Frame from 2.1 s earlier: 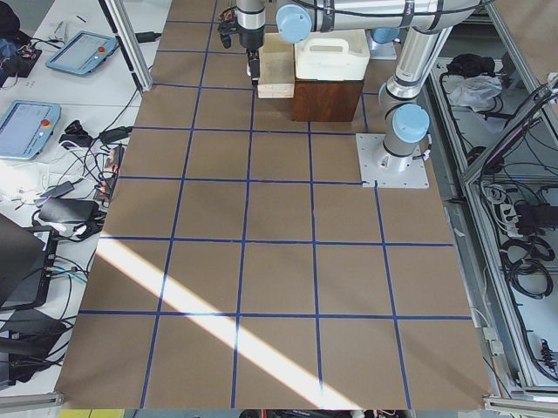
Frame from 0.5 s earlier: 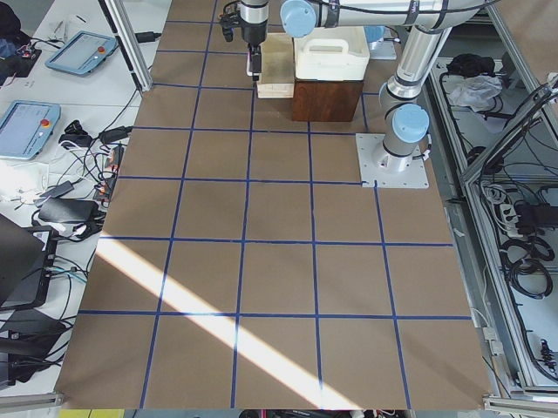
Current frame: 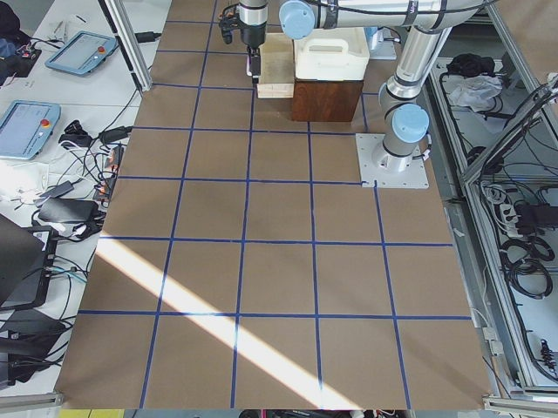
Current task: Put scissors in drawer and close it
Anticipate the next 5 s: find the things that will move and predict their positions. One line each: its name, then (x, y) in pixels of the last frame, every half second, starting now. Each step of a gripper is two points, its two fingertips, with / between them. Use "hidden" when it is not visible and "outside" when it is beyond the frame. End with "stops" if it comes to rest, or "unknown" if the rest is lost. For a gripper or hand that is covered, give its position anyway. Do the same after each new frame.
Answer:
orange-handled scissors: (230, 15) (230, 15) (230, 15) (230, 15) (230, 15) (230, 13) hidden hidden hidden hidden (272, 52)
robot's right gripper: outside (241, 5)/(225, 5) (237, 7)/(221, 6) (236, 10)/(220, 9) (235, 10)/(220, 9) (232, 10)/(225, 10) outside outside (246, 1)/outside (267, 33)/(259, 31) (276, 52)/(268, 51)

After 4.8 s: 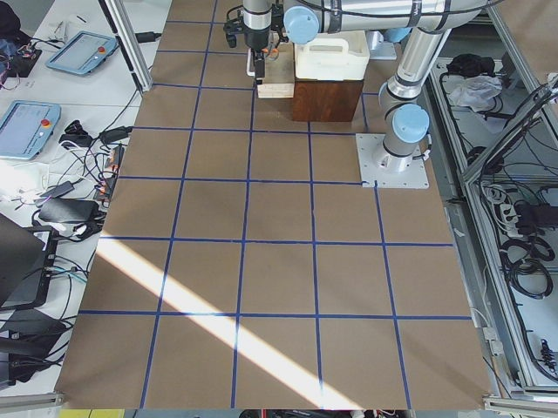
orange-handled scissors: (271, 49) (272, 57) (273, 66) stops
robot's left gripper: (259, 85)/(255, 68) (260, 85)/(256, 68) (261, 85)/(258, 68) (261, 85)/(257, 68) (261, 85)/(257, 67) (261, 86)/(257, 69) (259, 89)/(255, 71) (258, 83)/(254, 66) (250, 69)/(248, 53) (240, 71)/(239, 55) (239, 76)/(238, 61)
robot's right gripper: (274, 46)/(265, 45) (278, 56)/(270, 55) (279, 61)/(270, 60) (282, 57)/(263, 54) (269, 28)/(247, 23) outside outside outside outside outside outside

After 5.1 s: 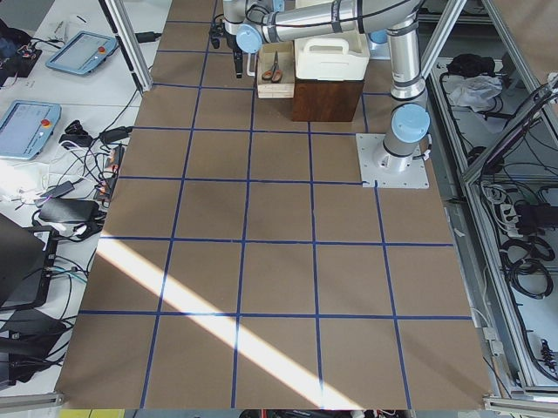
orange-handled scissors: (274, 70) (274, 70) (274, 70) (275, 70) (279, 70) (282, 70) (288, 69) (293, 68) stops
wooden drawer with white handle: (276, 66) (276, 66) (276, 66) (278, 66) (282, 66) (285, 66) (291, 65) (297, 64) stops
robot's left gripper: (239, 78)/(238, 62) (241, 83)/(239, 68) (244, 83)/(242, 69) (249, 82)/(247, 68) (255, 81)/(251, 67) (261, 81)/(257, 68) (267, 81)/(263, 68) (274, 80)/(270, 68) (270, 79)/(266, 67) (262, 77)/(258, 65) (269, 77)/(265, 65)

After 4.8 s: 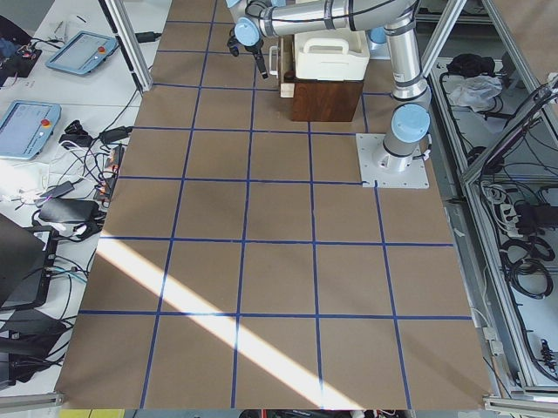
wooden drawer with white handle: (298, 66) (301, 66) (305, 66) (308, 65) stops
robot's left gripper: (266, 77)/(262, 65) (274, 76)/(270, 65) (279, 76)/(276, 65) (282, 75)/(279, 65) (282, 76)/(279, 66) (273, 74)/(270, 63) (241, 72)/(238, 57) (226, 72)/(225, 54) (232, 75)/(233, 57) (249, 76)/(250, 59) (253, 78)/(253, 60)

